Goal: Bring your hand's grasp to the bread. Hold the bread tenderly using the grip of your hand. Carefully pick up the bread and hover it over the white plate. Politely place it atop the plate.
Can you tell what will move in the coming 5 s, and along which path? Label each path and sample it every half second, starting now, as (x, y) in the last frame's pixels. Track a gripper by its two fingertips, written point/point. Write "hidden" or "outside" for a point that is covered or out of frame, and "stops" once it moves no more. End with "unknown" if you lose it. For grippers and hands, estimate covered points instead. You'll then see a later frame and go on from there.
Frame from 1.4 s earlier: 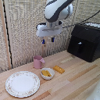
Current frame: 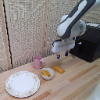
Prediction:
golden bread loaf: (59, 70) (59, 70) (59, 70) (59, 70) (59, 70) (61, 64) (57, 60) (52, 57) (46, 54) (34, 66) (25, 77)
gripper: (67, 55)/(60, 57) (67, 62)/(61, 64) (66, 65)/(60, 68) (64, 68)/(58, 71) (62, 68)/(58, 70) (64, 64)/(60, 65) (64, 53)/(60, 54) (58, 48)/(53, 49) (49, 52)/(44, 54) (37, 62)/(31, 65) (25, 76)/(19, 79)

